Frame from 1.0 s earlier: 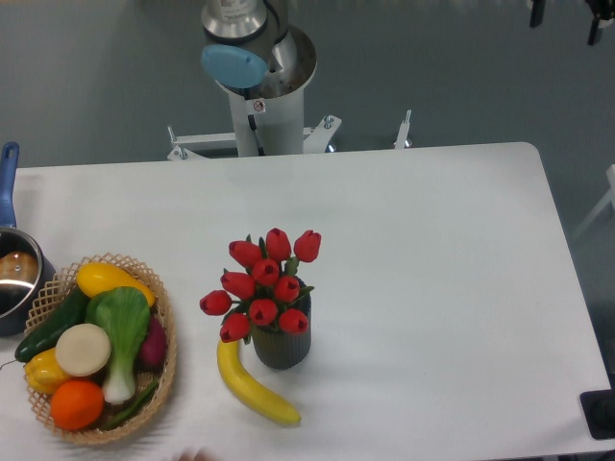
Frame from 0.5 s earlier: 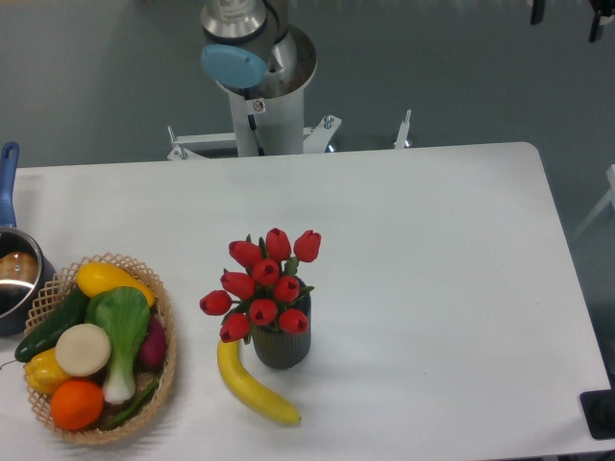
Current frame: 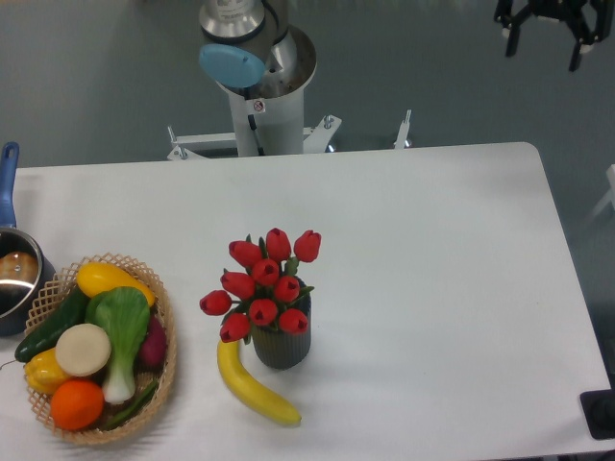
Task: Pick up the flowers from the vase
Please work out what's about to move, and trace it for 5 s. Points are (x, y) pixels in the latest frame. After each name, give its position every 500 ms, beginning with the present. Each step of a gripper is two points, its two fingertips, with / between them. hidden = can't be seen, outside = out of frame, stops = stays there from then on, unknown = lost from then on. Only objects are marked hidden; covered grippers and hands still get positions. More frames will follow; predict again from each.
gripper: (573, 67)/(513, 54) (549, 106)/(482, 96) (493, 158)/(428, 140) (444, 210)/(386, 182) (393, 245)/(342, 210) (347, 265)/(301, 227) (319, 290)/(277, 248) (315, 299)/(274, 257) (302, 312)/(263, 267) (290, 318)/(253, 272) (286, 321)/(250, 275)

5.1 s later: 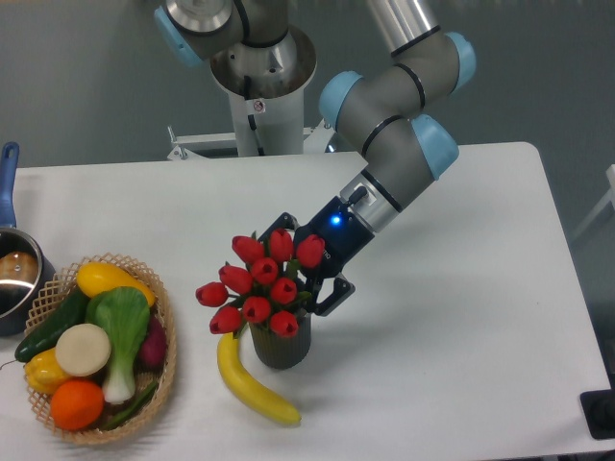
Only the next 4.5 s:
red tulip bouquet: (263, 284) (263, 289) (261, 290) (266, 281) (267, 258) (269, 229) (298, 192) (392, 163) (513, 148) (564, 148)
gripper: (285, 321)/(251, 277) (276, 316)/(257, 292) (276, 315)/(260, 294) (279, 310)/(262, 289) (276, 286)/(256, 265) (278, 265)/(255, 243) (291, 234)/(262, 211) (395, 207)/(361, 188) (523, 189)/(486, 177) (569, 189)/(532, 179)

